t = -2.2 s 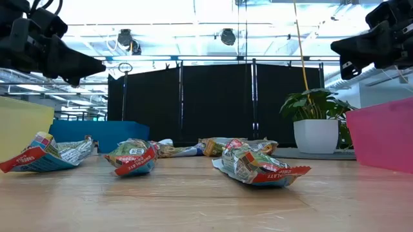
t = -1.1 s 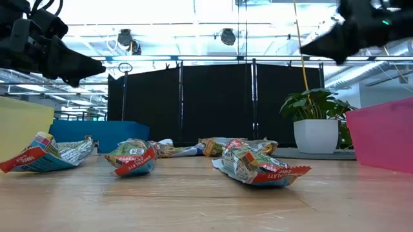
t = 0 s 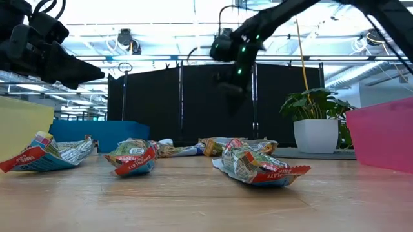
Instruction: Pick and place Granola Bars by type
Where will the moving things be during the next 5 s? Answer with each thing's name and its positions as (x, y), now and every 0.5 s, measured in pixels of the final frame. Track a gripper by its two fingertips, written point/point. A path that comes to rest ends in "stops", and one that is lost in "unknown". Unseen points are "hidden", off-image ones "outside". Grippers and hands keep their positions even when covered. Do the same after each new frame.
blue and red granola bar: (215, 144) (215, 144) (214, 144) (214, 144) (215, 143) (212, 142) (226, 60) (347, 22) hidden hidden hidden
robot's right gripper: (230, 106)/(232, 105) (223, 136)/(226, 132) (219, 124)/(222, 119) (219, 126)/(222, 123) (216, 137)/(219, 133) (213, 134)/(213, 134) (217, 47)/(217, 47) (345, 15)/(345, 15) outside outside (318, 41)/(316, 50)

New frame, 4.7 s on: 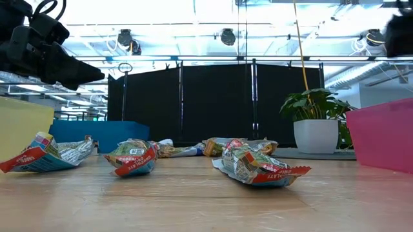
brown and silver granola bar: (225, 144) (225, 144) (225, 144) (225, 144) (225, 144) (225, 144) (290, 114) (355, 83) (407, 59) hidden hidden
robot's right gripper: outside (278, 26)/(279, 31) (250, 82)/(250, 82) (238, 120)/(238, 119) (229, 125)/(229, 125) (228, 136)/(228, 135) (223, 105)/(223, 105) outside outside outside (378, 68)/(379, 80)

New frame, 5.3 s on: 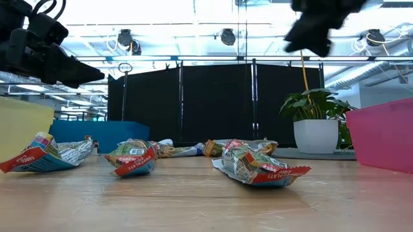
brown and silver granola bar: (244, 145) (244, 145) (244, 145) (244, 144) (244, 143) (240, 138) (308, 72) (377, 6) hidden hidden hidden
robot's right gripper: (289, 31)/(289, 40) (253, 66)/(254, 68) (251, 124)/(250, 123) (247, 131)/(247, 131) (253, 140)/(252, 140) (246, 140)/(246, 140) (235, 86)/(235, 86) outside outside outside (379, 72)/(379, 76)

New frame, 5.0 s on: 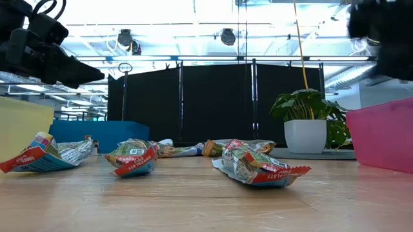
orange granola bar: (239, 148) (239, 148) (239, 148) (239, 148) (239, 148) (230, 145) (285, 9) (399, 50) hidden hidden hidden
pink bin: (383, 135) (383, 135) (383, 135) (383, 135) (383, 135) (383, 135) (383, 135) (383, 135) (385, 124) (394, 128) (396, 134)
robot's right gripper: (379, 72)/(379, 76) outside (243, 88)/(241, 88) (246, 130)/(243, 127) (248, 139)/(246, 137) (240, 134)/(240, 134) (286, 13)/(286, 13) outside outside outside outside

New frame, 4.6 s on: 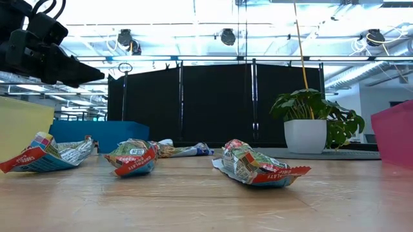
robot's left gripper: (104, 76)/(99, 73) (104, 75)/(99, 73) (105, 73)/(100, 70) (106, 67)/(102, 64) (106, 67)/(102, 64) (106, 68)/(102, 64) (109, 79)/(107, 75) (99, 119)/(97, 117) (84, 137)/(82, 138) (74, 147)/(71, 150) (74, 155)/(68, 158)
robot's right gripper: outside outside (340, 44)/(340, 44) (331, 46)/(331, 46) (323, 48)/(322, 49) (317, 53)/(317, 53) (315, 57)/(315, 57) stops

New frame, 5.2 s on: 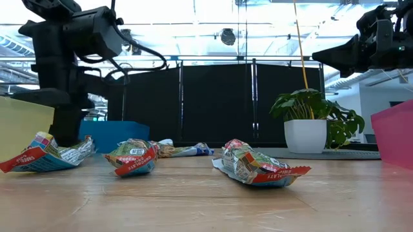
white granola bar: (76, 149) (101, 95) (111, 94) hidden hidden hidden hidden hidden hidden hidden hidden
white granola bar: (156, 145) (156, 145) (156, 145) (156, 145) (156, 145) (156, 145) (156, 145) (156, 142) (148, 86) (103, 106) (114, 120)
robot's left gripper: (76, 155)/(75, 156) (133, 89)/(132, 89) (117, 90)/(117, 90) (115, 131)/(118, 130) (135, 111)/(140, 105) (159, 116)/(165, 113) (152, 144)/(160, 146) (159, 147)/(160, 147) (153, 88)/(154, 88) (106, 110)/(106, 110) (110, 118)/(113, 118)

